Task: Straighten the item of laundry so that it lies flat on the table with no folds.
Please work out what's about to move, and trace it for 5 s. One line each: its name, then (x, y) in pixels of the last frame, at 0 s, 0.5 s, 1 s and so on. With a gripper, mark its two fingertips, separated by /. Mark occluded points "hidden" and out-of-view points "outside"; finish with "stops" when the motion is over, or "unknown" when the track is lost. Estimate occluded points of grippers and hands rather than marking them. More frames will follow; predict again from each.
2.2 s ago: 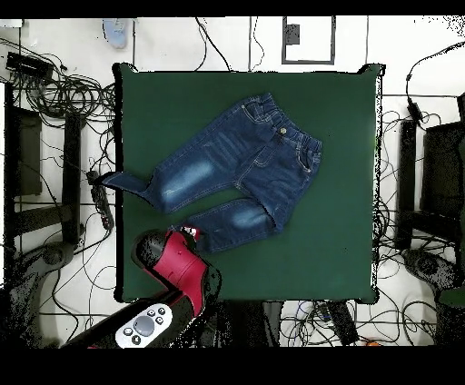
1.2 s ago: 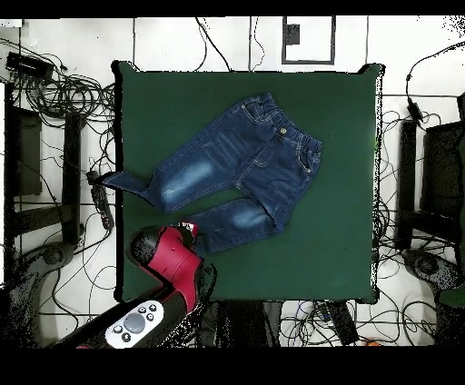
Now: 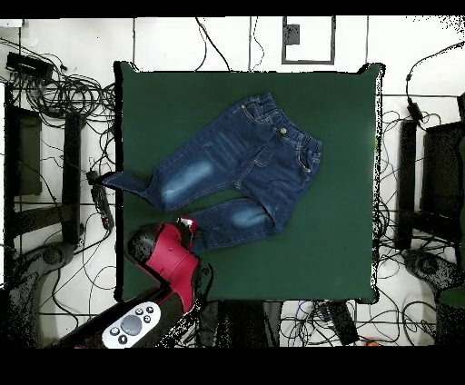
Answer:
gripper: (201, 232)/(201, 232) (201, 229)/(201, 229) (200, 227)/(200, 227) (199, 224)/(199, 224) (197, 221)/(197, 221) (193, 217)/(193, 217) (192, 216)/(192, 216) (193, 216)/(193, 216) (194, 214)/(194, 214) (215, 217)/(215, 217) (225, 222)/(225, 222)

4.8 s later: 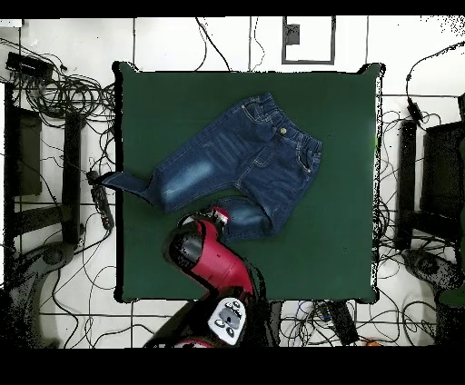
gripper: (224, 219)/(224, 219) (223, 223)/(223, 223) (211, 226)/(211, 226) (187, 232)/(187, 232) (179, 231)/(179, 231) (186, 228)/(186, 228) (204, 218)/(204, 218) (208, 209)/(208, 209) (223, 200)/(223, 200) (221, 198)/(221, 198) (218, 197)/(218, 197)

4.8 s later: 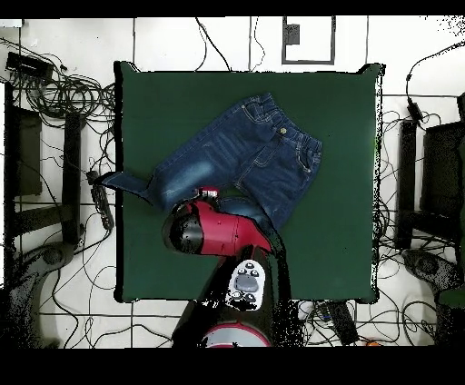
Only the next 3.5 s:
gripper: (219, 198)/(219, 198) (226, 195)/(226, 195) (261, 189)/(261, 189) (276, 177)/(276, 177) (280, 161)/(280, 161) (285, 151)/(285, 151) (286, 143)/(286, 143) (290, 138)/(290, 138)

